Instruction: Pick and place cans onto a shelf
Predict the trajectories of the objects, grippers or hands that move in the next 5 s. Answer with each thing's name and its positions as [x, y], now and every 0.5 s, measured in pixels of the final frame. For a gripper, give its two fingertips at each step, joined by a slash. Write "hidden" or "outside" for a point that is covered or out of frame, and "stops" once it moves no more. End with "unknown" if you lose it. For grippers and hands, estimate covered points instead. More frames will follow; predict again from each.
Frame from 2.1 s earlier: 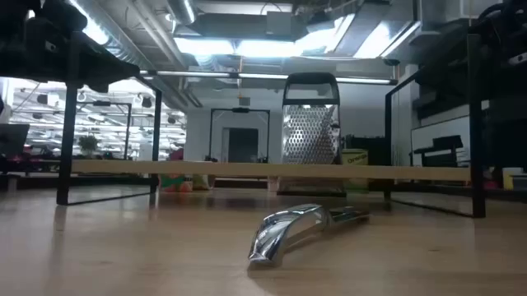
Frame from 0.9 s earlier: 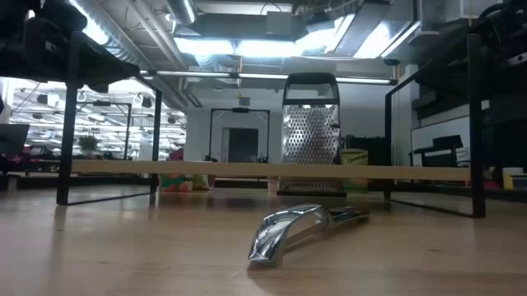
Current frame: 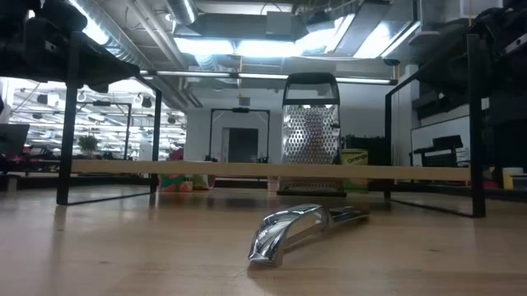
green-labelled oranges can: [354, 171] [354, 171] [354, 171] [354, 171] [354, 171] [354, 171] [354, 171] [354, 171] [354, 171] [361, 160] [363, 109]
robot's right gripper: [418, 72]/[415, 75] [417, 44]/[408, 59] [418, 11]/[415, 26] [386, 41]/[392, 45] [369, 90]/[375, 90] [360, 126]/[362, 126] [350, 146]/[351, 144] [350, 154]/[351, 153] [350, 153]/[350, 153] [357, 138]/[357, 138] [360, 87]/[360, 87]

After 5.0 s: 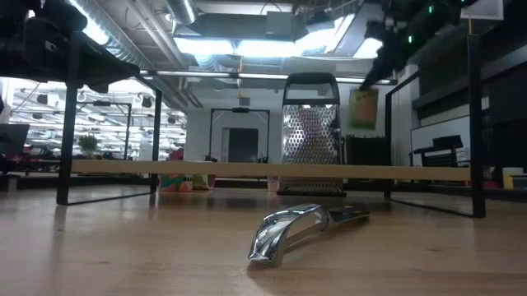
green-labelled oranges can: [363, 109] [351, 53] [343, 30] [351, 77] [357, 111] [359, 132] [355, 136] stops
robot's right gripper: [360, 87]/[360, 87] [352, 25]/[352, 25] outside [350, 44]/[350, 44] [350, 89]/[350, 89] [351, 102]/[351, 102] [348, 107]/[348, 107] [348, 107]/[348, 108] [348, 108]/[348, 108] [348, 108]/[348, 109] [345, 98]/[345, 100]

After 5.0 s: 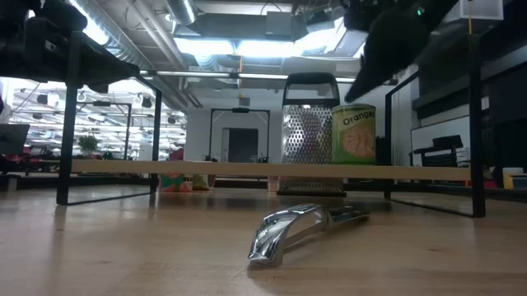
teal mandarin oranges can: [175, 175] [175, 175] [175, 175] [175, 175] [175, 175] [175, 175] [175, 175] [175, 175] [176, 175] [178, 175] [188, 166]
robot's left gripper: [139, 68]/[139, 68] [136, 23]/[135, 21] [139, 11]/[140, 5] [171, 10]/[174, 5] [204, 30]/[208, 26] [209, 99]/[214, 95] [198, 138]/[203, 134] [192, 142]/[197, 140] [190, 154]/[196, 152] [189, 165]/[194, 164] [192, 164]/[192, 164]
robot's right gripper: [345, 98]/[345, 100] [359, 37]/[358, 43] [375, 51]/[375, 55] [371, 57]/[372, 60] stops

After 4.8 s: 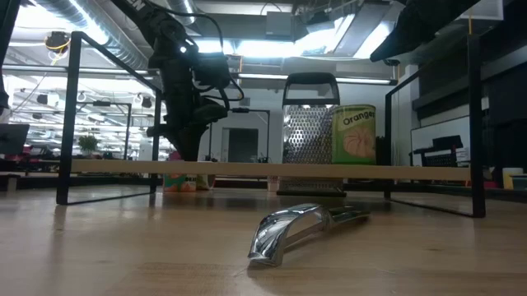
teal mandarin oranges can: [180, 175] [200, 153] [236, 118] [246, 97] [246, 90] [223, 125] [221, 136] stops
red-labelled can: [192, 174] [194, 174] [199, 174] [202, 174] [203, 174] [203, 174] [200, 174] [197, 174] [194, 174] [190, 174] [186, 175]
robot's left gripper: [191, 164]/[191, 164] [209, 148]/[209, 148] [243, 98]/[243, 98] [260, 65]/[260, 65] [242, 67]/[242, 67] [221, 105]/[220, 105] [225, 109]/[224, 108] [244, 96]/[243, 93] [229, 13]/[227, 8] [171, 11]/[168, 6] [151, 41]/[148, 38]
robot's right gripper: [371, 57]/[371, 60] [371, 57]/[371, 60] [371, 57]/[371, 60] [372, 54]/[370, 58] [375, 46]/[370, 54] [363, 57]/[360, 64] [349, 61]/[346, 68] [330, 57]/[327, 64] [302, 25]/[297, 37] outside/[252, 13] [219, 42]/[216, 54]

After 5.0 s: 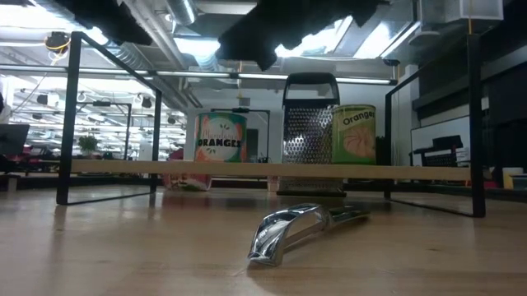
teal mandarin oranges can: [221, 138] [220, 138] [219, 138] [222, 138] [266, 108] [322, 107] [370, 116] [378, 126] [378, 132] [378, 140] [377, 141]
wooden shelf with black frame: [271, 164] [271, 164] [271, 164] [271, 164] [271, 164] [271, 164] [273, 164] [281, 164] stops
robot's right gripper: [219, 42]/[216, 54] [213, 100]/[212, 106] [216, 119]/[214, 123] [215, 121]/[215, 122] [256, 84]/[255, 85] [335, 31]/[334, 32] [368, 95]/[366, 96] [374, 104]/[372, 104] [380, 108]/[375, 110] [370, 86]/[364, 89] [341, 60]/[337, 64]

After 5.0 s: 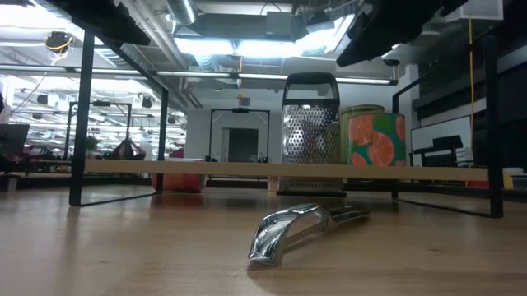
teal mandarin oranges can: [377, 141] [377, 141] [377, 141] [376, 140] [374, 138] [364, 137] [351, 136] stops
robot's right gripper: [341, 60]/[337, 64] [343, 68]/[333, 74] [346, 60]/[331, 66] [356, 114]/[336, 115] [351, 124]/[346, 124] [347, 128]/[347, 128] [346, 128]/[346, 128] [346, 127]/[345, 128] [331, 89]/[327, 92] [324, 100]/[316, 102] [327, 125]/[318, 125]

